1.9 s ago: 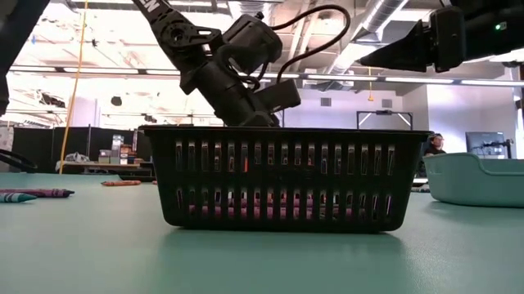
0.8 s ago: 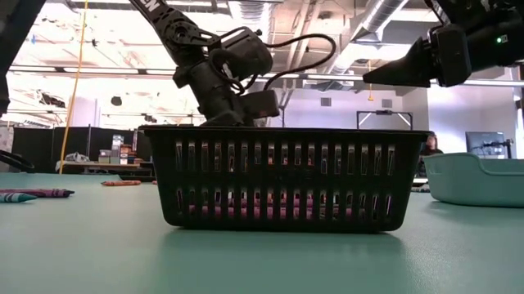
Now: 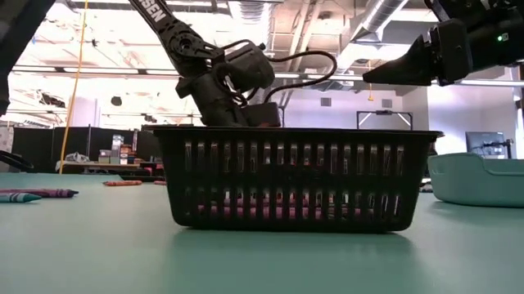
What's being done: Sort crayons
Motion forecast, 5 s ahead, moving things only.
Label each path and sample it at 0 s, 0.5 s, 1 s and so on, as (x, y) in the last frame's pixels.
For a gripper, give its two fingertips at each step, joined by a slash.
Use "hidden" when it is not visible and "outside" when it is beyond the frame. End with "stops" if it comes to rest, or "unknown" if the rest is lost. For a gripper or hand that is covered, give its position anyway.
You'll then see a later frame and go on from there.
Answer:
gray-green crayon: hidden hidden (358, 128) (418, 119) (479, 109) hidden hidden hidden hidden hidden hidden
robot's left gripper: (257, 204)/(255, 205) (257, 196)/(257, 196) (296, 153)/(296, 153) (394, 129)/(394, 129) (470, 114)/(471, 114) (446, 137)/(453, 137) (308, 82)/(310, 79) (210, 65)/(211, 63) (166, 53)/(163, 47) (164, 60)/(162, 53) (158, 42)/(155, 35)
robot's right gripper: (365, 77)/(366, 78) (365, 79)/(366, 79) (365, 72)/(365, 72) outside outside outside outside (392, 30)/(396, 31) (389, 53)/(394, 51) (341, 105)/(341, 105) (391, 175)/(392, 175)

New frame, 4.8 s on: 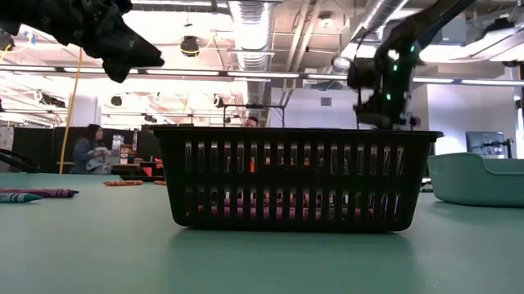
robot's left gripper: (163, 60)/(161, 54) (156, 39)/(153, 32) (153, 58)/(150, 51) (152, 54)/(150, 47) (152, 55)/(149, 49) (144, 64)/(140, 57) (137, 26)/(132, 19) (138, 57)/(134, 53) (131, 104)/(128, 102) stops
robot's right gripper: (383, 159)/(383, 159) (383, 184)/(387, 183) (382, 177)/(388, 176) (392, 189)/(399, 187) (383, 186)/(390, 185) (399, 183)/(405, 181) (409, 184)/(415, 181) (406, 185)/(411, 183) (399, 187)/(404, 186) (399, 187)/(404, 186) (401, 193)/(407, 192)

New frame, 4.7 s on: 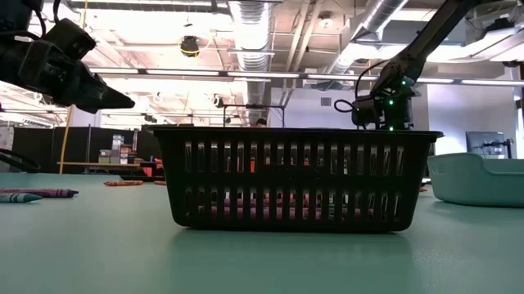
robot's right gripper: (400, 187)/(405, 186) (399, 194)/(403, 193) (362, 165)/(362, 165) (291, 137)/(291, 137) (277, 153)/(278, 152) (273, 116)/(276, 116) (350, 87)/(349, 92) outside outside outside/(522, 103) outside

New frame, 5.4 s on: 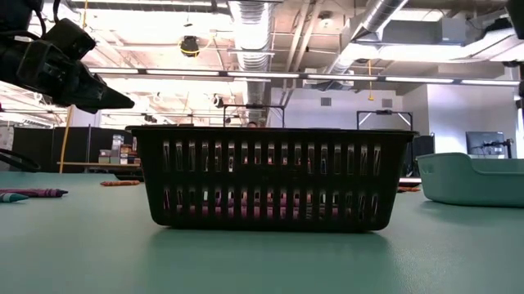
robot's right gripper: outside outside outside outside outside (487, 119)/(487, 119) (447, 144)/(445, 144) (455, 154)/(449, 154) (502, 118)/(494, 122) outside outside

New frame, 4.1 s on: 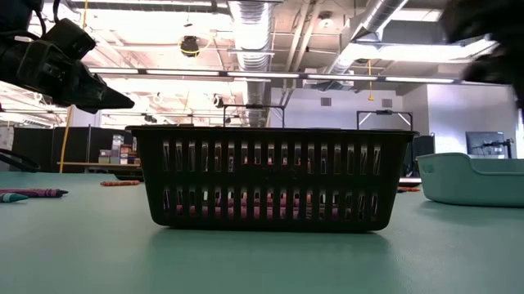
magenta crayon: hidden hidden hidden hidden hidden hidden hidden (307, 94) (274, 202) (271, 203) (268, 204)
robot's right gripper: outside outside outside outside outside outside outside (296, 84)/(295, 85) (283, 102)/(278, 110) (322, 50)/(317, 61) (351, 135)/(356, 135)

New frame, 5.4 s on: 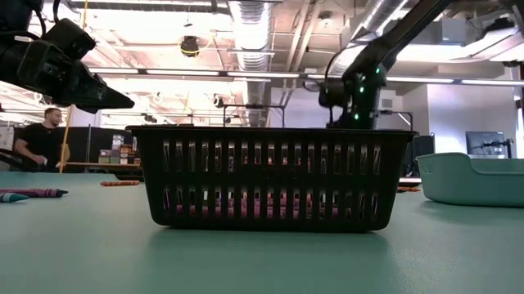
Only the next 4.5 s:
teal crayon: hidden hidden hidden hidden (369, 115) (445, 99) (492, 138) hidden hidden hidden
robot's right gripper: (351, 175)/(357, 174) (346, 183)/(352, 182) (351, 189)/(355, 189) (353, 198)/(354, 198) (345, 126)/(346, 126) (410, 92)/(410, 92) (464, 143)/(461, 142) (464, 131)/(460, 132) (335, 1)/(329, 17) outside

